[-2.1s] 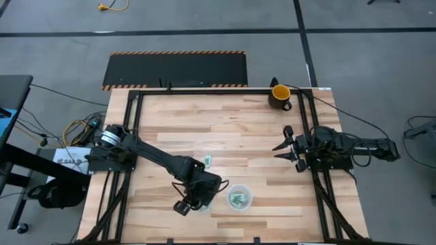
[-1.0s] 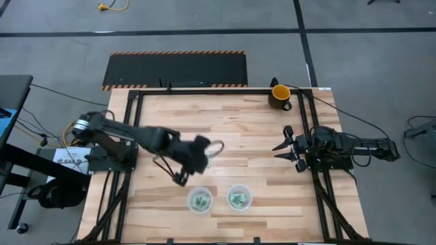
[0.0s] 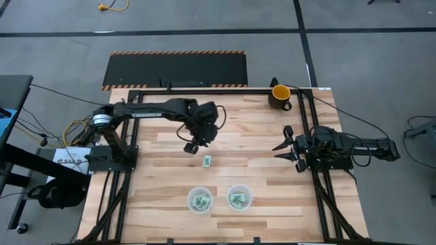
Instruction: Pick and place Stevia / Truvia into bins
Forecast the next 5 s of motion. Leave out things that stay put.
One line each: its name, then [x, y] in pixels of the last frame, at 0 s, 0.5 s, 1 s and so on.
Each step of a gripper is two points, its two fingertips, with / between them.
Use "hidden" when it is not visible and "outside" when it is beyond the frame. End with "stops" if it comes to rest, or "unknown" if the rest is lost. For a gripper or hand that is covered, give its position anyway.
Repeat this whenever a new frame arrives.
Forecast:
robot's left gripper: [210, 143]/[208, 146] [211, 146]/[208, 151] [212, 152]/[209, 157] [211, 154]/[209, 159] [211, 154]/[209, 160] [212, 153]/[209, 161] [211, 158]/[208, 166] stops

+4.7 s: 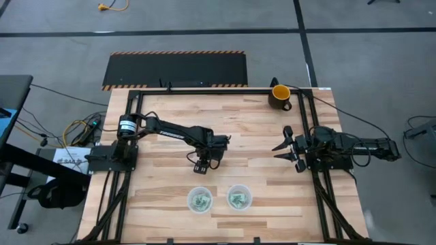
robot's left gripper: [209, 158]/[206, 166] [209, 159]/[207, 167] [209, 162]/[209, 165] [209, 163]/[208, 165] [209, 161]/[207, 166] [209, 160]/[207, 166] [210, 154]/[208, 160] [210, 149]/[208, 155] [210, 150]/[209, 151] stops

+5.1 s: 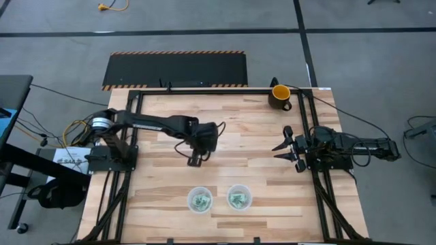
green sweetener packet: hidden [199, 185] [198, 198] stops
robot's left gripper: [207, 152]/[207, 152] [201, 182]/[201, 182] [199, 194]/[198, 195] [202, 190]/[200, 193] [202, 172]/[200, 177] [177, 137]/[177, 141] [165, 134]/[165, 138] [168, 139]/[169, 143] [169, 143]/[169, 147] stops

